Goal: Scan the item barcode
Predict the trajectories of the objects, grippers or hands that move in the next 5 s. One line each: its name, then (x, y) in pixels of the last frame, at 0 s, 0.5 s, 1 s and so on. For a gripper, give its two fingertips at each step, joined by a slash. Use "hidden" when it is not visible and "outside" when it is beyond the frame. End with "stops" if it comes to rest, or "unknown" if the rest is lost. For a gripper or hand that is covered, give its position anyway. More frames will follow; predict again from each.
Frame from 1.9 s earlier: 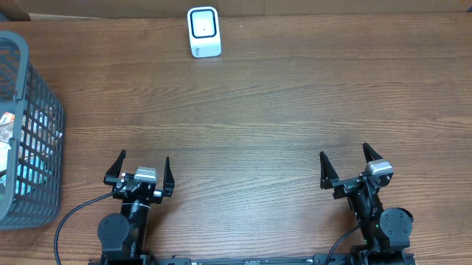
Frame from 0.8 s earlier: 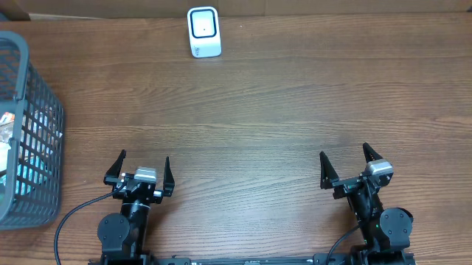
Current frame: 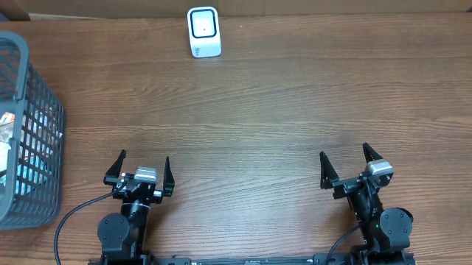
robot's left gripper: (125, 152)/(166, 158) (125, 152)/(166, 158) (123, 152)/(164, 158) (121, 151)/(163, 156) (109, 130)/(156, 136) (116, 94)/(162, 101) (141, 81)/(179, 87) (77, 85)/(120, 67) outside outside outside

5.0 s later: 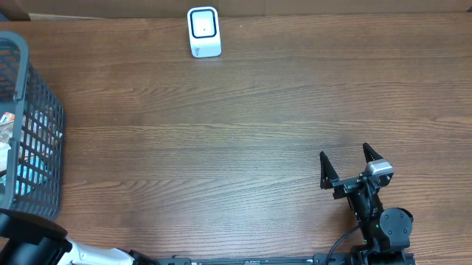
jar with green lid: hidden hidden hidden hidden hidden hidden hidden (3, 147) (34, 51) (145, 55) (222, 106)
robot's left gripper: outside outside outside outside outside outside outside/(3, 180) outside outside (150, 65)/(180, 59) (213, 106)/(237, 106)

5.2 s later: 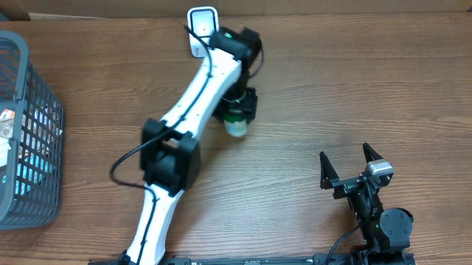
jar with green lid: (236, 122) (243, 125) stops
light teal wipes packet: (24, 174) (24, 174) (24, 174) (24, 174) (24, 174) (24, 174) (24, 174) (24, 174) (24, 173) (26, 172) (14, 159)
robot's left gripper: (224, 120)/(247, 122) (231, 125)/(253, 126) (228, 121)/(260, 123) (223, 94)/(256, 93) (63, 50)/(100, 26) outside outside/(2, 152) (23, 200)/(29, 171) (25, 201)/(29, 171) (24, 185)/(24, 180) (24, 176)/(24, 175)

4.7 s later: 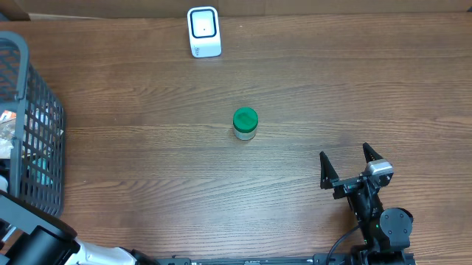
light teal wipes packet: (27, 172) (6, 149) (25, 96) (124, 86) (200, 112) (210, 125) (209, 128) stops
robot's left gripper: (24, 182)/(24, 181) outside outside (134, 82)/(134, 82) (203, 114)/(203, 114) (194, 120)/(218, 118) (183, 91)/(206, 89) (79, 63)/(111, 51) outside/(5, 84) outside (6, 171)/(15, 133)

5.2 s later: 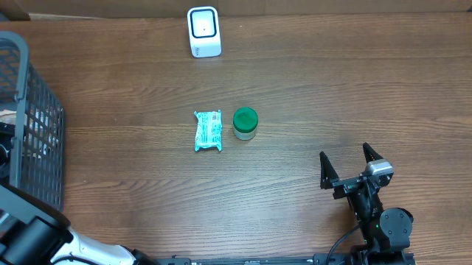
beige and brown snack pouch: (16, 134) (16, 134) (15, 129) (9, 99) (13, 76) (103, 85) (157, 120) (172, 122) (177, 123) (173, 122) (173, 122)
robot's left gripper: (14, 170)/(22, 135) (21, 151)/(29, 122) (31, 131)/(31, 130) outside outside (118, 99)/(118, 99) (158, 127)/(158, 127) (168, 130)/(170, 130) (160, 127)/(189, 135) (134, 74)/(173, 78) (125, 48)/(163, 49)

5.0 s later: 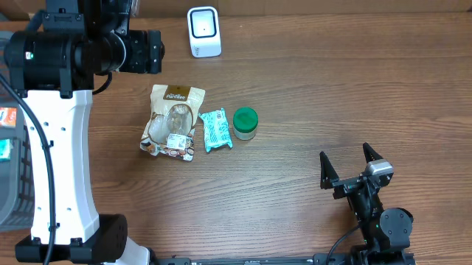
robot's left gripper: (125, 48)/(163, 49) (32, 67)/(56, 49) outside outside outside outside/(5, 122) outside/(3, 127) outside/(14, 136) (5, 146)/(5, 146) outside (30, 57)/(30, 57)

